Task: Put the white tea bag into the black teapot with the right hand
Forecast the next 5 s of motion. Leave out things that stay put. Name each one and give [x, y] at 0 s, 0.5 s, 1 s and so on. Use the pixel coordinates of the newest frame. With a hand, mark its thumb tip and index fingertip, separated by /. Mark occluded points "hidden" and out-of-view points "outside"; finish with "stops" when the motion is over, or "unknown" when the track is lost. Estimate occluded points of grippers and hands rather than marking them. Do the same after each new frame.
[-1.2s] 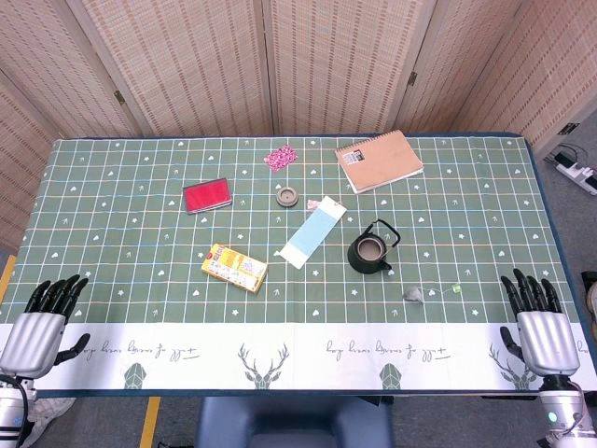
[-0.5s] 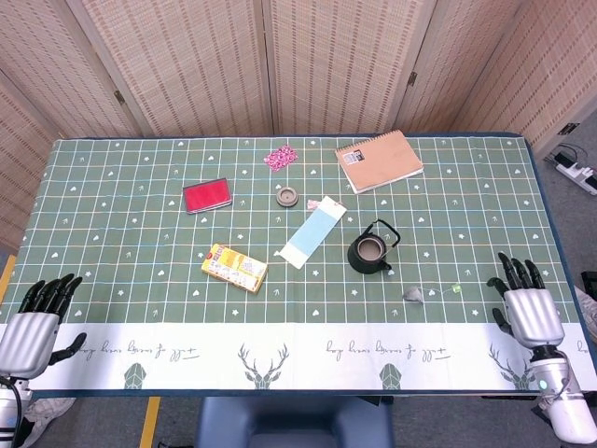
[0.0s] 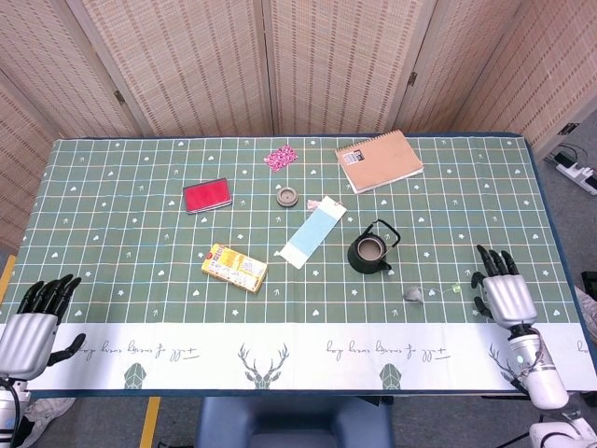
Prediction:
white tea bag: [413, 295] [413, 295] [413, 295] [413, 295] [413, 295] [413, 295] [413, 295] [413, 295] [413, 295] [402, 263] [378, 268]
right hand: [476, 298]/[472, 286] [466, 295]/[462, 283] [459, 291]/[455, 281] [458, 291]/[455, 282] [457, 292]/[456, 287] [457, 293]/[457, 288] [456, 291]/[456, 287] [454, 287]/[455, 284] [437, 270]/[439, 267] [423, 251]/[426, 247] [406, 237]/[409, 233]

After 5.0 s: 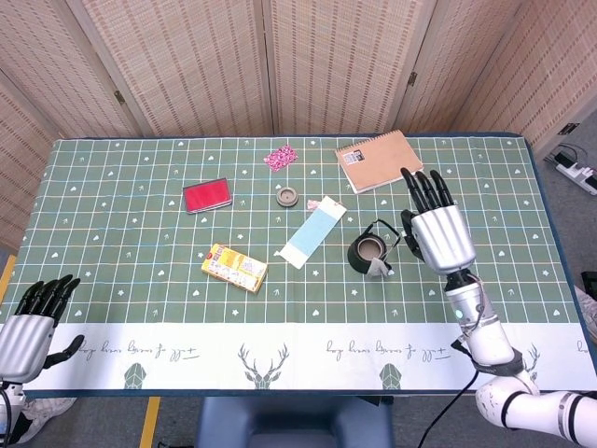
white tea bag: [378, 268] [378, 251] [376, 251] [375, 250] [374, 249] [370, 248] [368, 251] [369, 253] hidden hidden [369, 253]
right hand: [406, 237]/[409, 233] [398, 231]/[401, 227] [390, 226]/[393, 222] [385, 221]/[388, 217] [380, 216]/[383, 212] [379, 214]/[381, 210] [382, 227]/[384, 223] [379, 251]/[379, 244] [365, 277]/[358, 265] [370, 281]/[359, 263] [406, 290]/[392, 255]

